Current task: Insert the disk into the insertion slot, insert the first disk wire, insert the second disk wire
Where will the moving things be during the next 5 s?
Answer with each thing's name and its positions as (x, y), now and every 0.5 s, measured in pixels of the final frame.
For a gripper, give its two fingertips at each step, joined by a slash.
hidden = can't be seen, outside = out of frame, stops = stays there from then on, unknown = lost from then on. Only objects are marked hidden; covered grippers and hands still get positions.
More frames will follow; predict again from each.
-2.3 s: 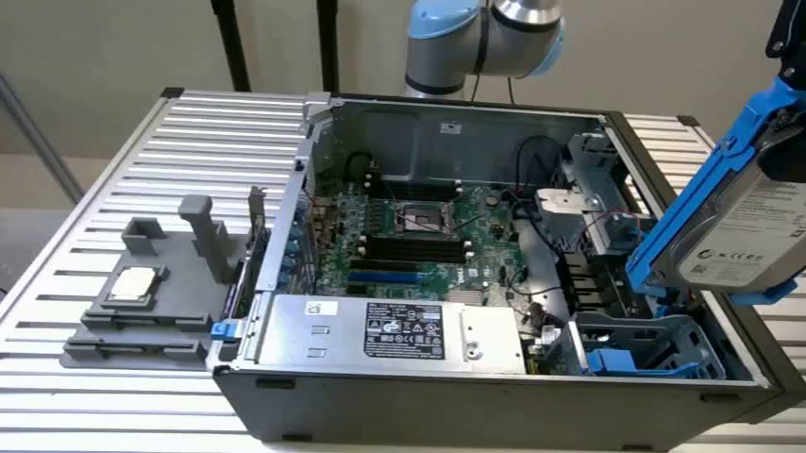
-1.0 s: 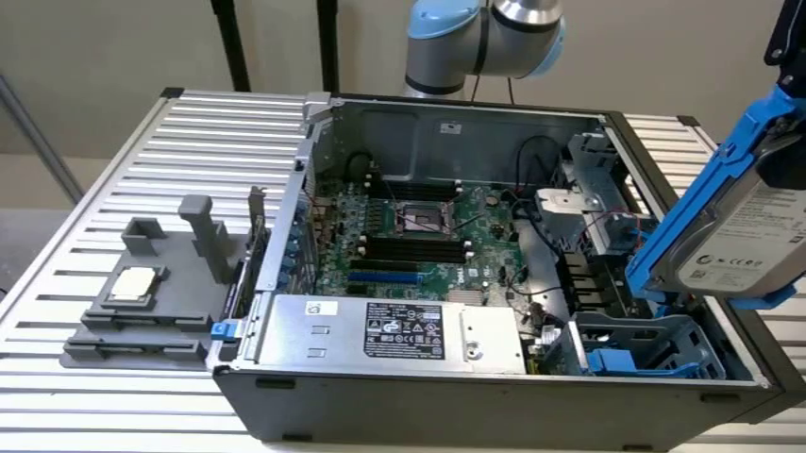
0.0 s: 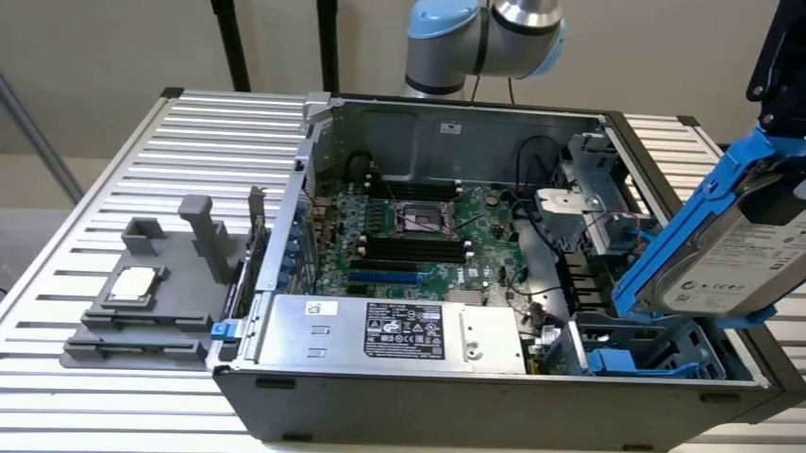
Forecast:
hard disk in blue caddy: (727, 242) (716, 253) (708, 262) (701, 267) (694, 273) (691, 275) (689, 276) stops
gripper: (741, 186)/(762, 213) (731, 203)/(752, 231) (714, 215)/(734, 244) (703, 225)/(722, 253) (696, 232)/(715, 260) (692, 232)/(709, 260) (689, 230)/(706, 258) (688, 234)/(705, 261) stops

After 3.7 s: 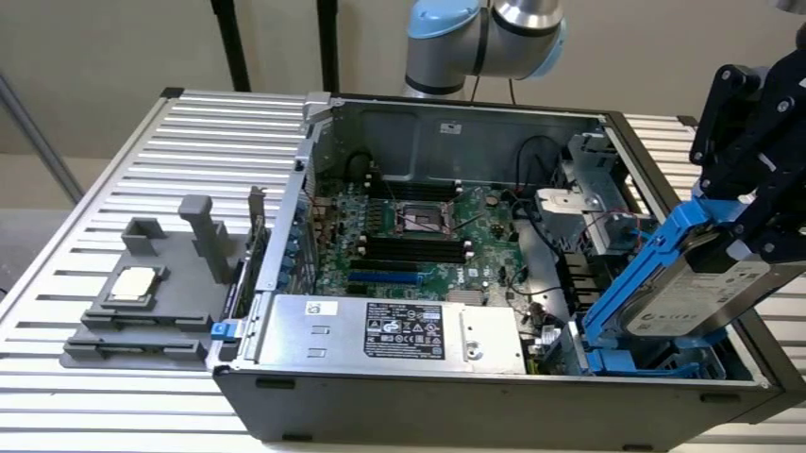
gripper: (689, 235)/(706, 262) (688, 237)/(705, 264) (687, 237)/(703, 265) (684, 237)/(700, 265) (684, 237)/(700, 264) (682, 238)/(698, 265) (681, 240)/(697, 266) (680, 242)/(696, 269) stops

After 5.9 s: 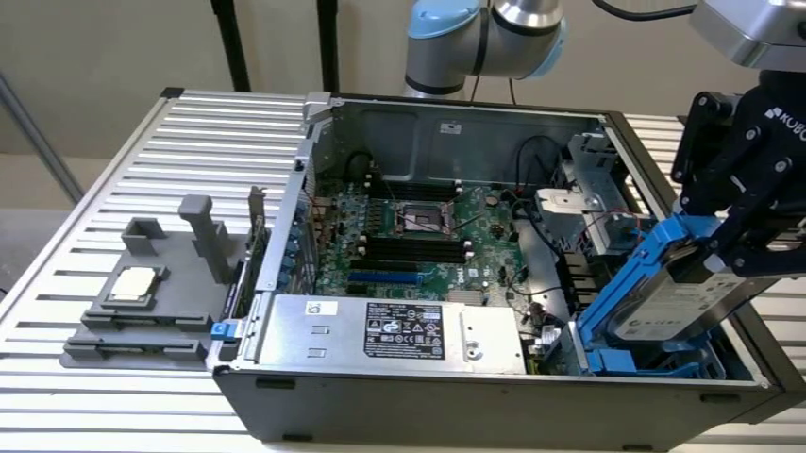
hard disk in blue caddy: (673, 284) (672, 285) (671, 286) (670, 287) (656, 306) (641, 325) (627, 344) (618, 355) stops

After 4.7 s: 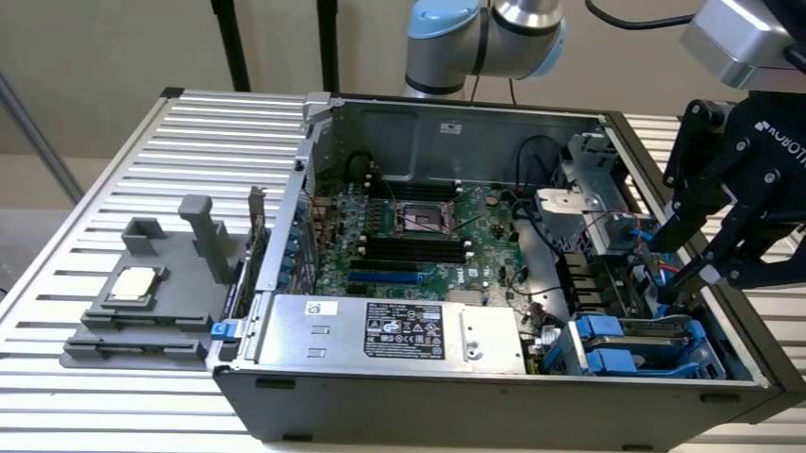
gripper: (663, 247)/(683, 283) (674, 251)/(694, 286) (701, 259)/(723, 294) (708, 264)/(729, 298) (700, 268)/(720, 302) (691, 272)/(711, 305) (684, 277)/(703, 309) (675, 281)/(693, 313) (658, 280)/(680, 319) (647, 276)/(672, 321) (642, 277)/(666, 322)

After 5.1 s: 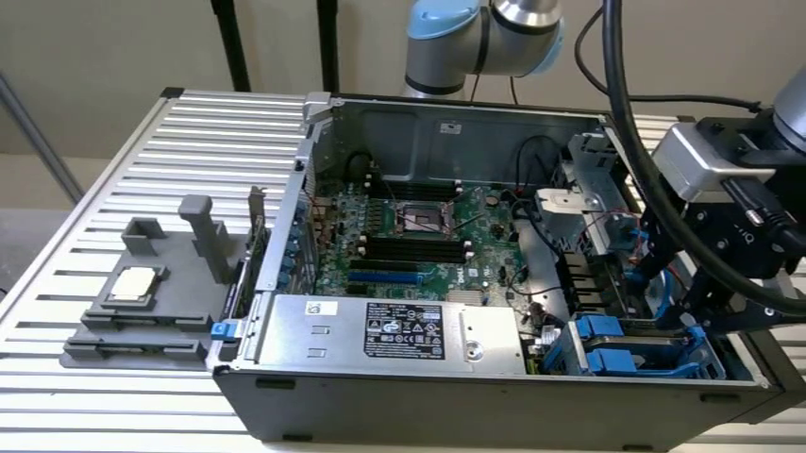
gripper: (642, 277)/(667, 323) (647, 283)/(672, 330) (652, 285)/(677, 332) (659, 286)/(683, 334) (671, 292)/(696, 342) (677, 297)/(702, 347) (676, 299)/(701, 349) (675, 301)/(699, 348) (677, 304)/(697, 343) (678, 307)/(693, 336) (677, 306)/(690, 332)

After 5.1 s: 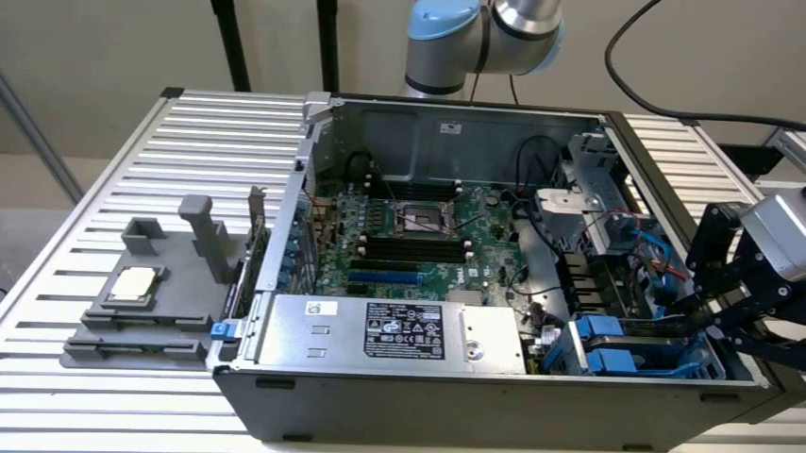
gripper: (676, 306)/(690, 331) (676, 308)/(686, 325) (676, 307)/(686, 324) (678, 308)/(682, 316) (678, 308)/(682, 316) (671, 305)/(674, 312) (660, 308)/(664, 315) (653, 313)/(657, 320) stops

